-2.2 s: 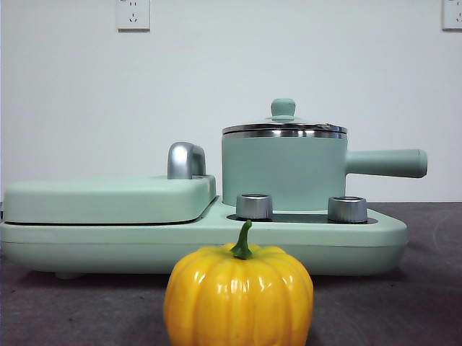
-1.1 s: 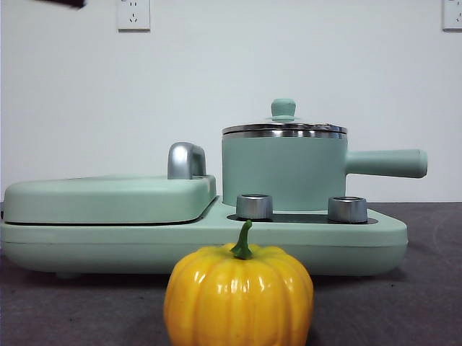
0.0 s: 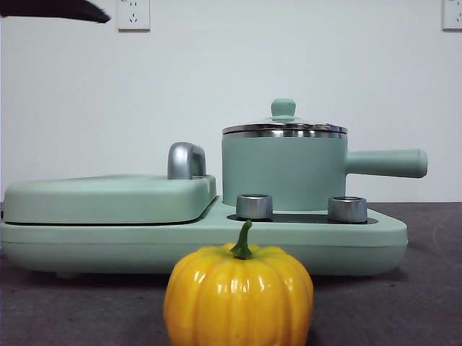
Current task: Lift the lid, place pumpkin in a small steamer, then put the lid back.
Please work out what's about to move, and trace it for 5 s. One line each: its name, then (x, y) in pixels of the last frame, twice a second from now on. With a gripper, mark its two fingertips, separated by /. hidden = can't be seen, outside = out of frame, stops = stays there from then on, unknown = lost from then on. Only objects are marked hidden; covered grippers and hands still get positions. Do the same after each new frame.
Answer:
glass lid with green knob: (284, 119) (284, 119) (284, 119) (284, 119) (285, 118) (285, 117) (282, 106) (262, 60) (205, 33) (138, 29) (116, 27)
left gripper: (110, 19)/(130, 0) (186, 47)/(225, 1) (247, 78)/(296, 47) (263, 112)/(313, 94) (273, 116)/(309, 107) (281, 115)/(303, 112) (278, 103)/(301, 99) (258, 50)/(281, 45) (201, 14)/(222, 10) (136, 10)/(159, 7) (116, 9)/(138, 6)
right gripper: outside outside outside outside outside outside outside outside (321, 0)/(377, 41) (189, 114)/(288, 152) (153, 266)/(271, 254)

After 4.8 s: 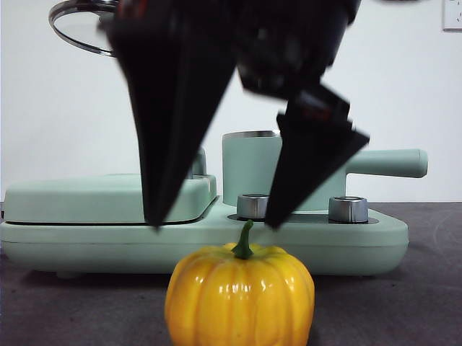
glass lid with green knob: (115, 27) (116, 27) (116, 27) (116, 27) (116, 27) (116, 27) (116, 27) (116, 27) (122, 28) (137, 28) (191, 36)
yellow toy pumpkin: (239, 296) (239, 295) (245, 270) (247, 109) (273, 84) (283, 138) (283, 160) hidden hidden hidden hidden
left gripper: (115, 9)/(138, 6) (116, 9)/(139, 6) (116, 9)/(139, 6) (116, 9)/(139, 6) (116, 9)/(139, 6) (116, 9)/(139, 6) (116, 9)/(139, 6) (116, 9)/(139, 6) (122, 11)/(146, 8) (136, 10)/(160, 7) (188, 20)/(212, 16)
right gripper: (154, 228)/(271, 227) (151, 328)/(270, 299) (172, 314)/(277, 281) (196, 126)/(274, 142) (237, 95)/(296, 110) (253, 146)/(308, 153) (254, 167)/(308, 171) (249, 166)/(308, 170) (240, 133)/(297, 134) outside outside

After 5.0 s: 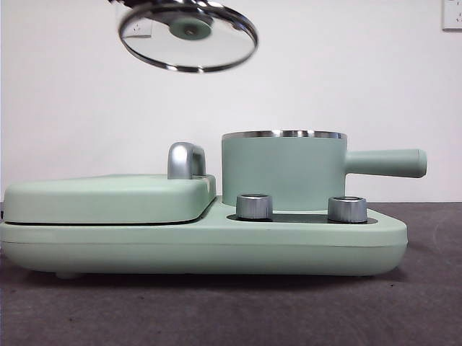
glass lid with green knob: (188, 35) (248, 66) (279, 99) (285, 115) (285, 118) stops
left gripper: (186, 19)/(209, 15) (244, 51)/(267, 46) (276, 88)/(298, 84) (281, 112)/(303, 108) (282, 116)/(304, 112) (282, 118)/(303, 114) (274, 118)/(312, 109) (243, 52)/(294, 19) (124, 0)/(170, 0) outside outside

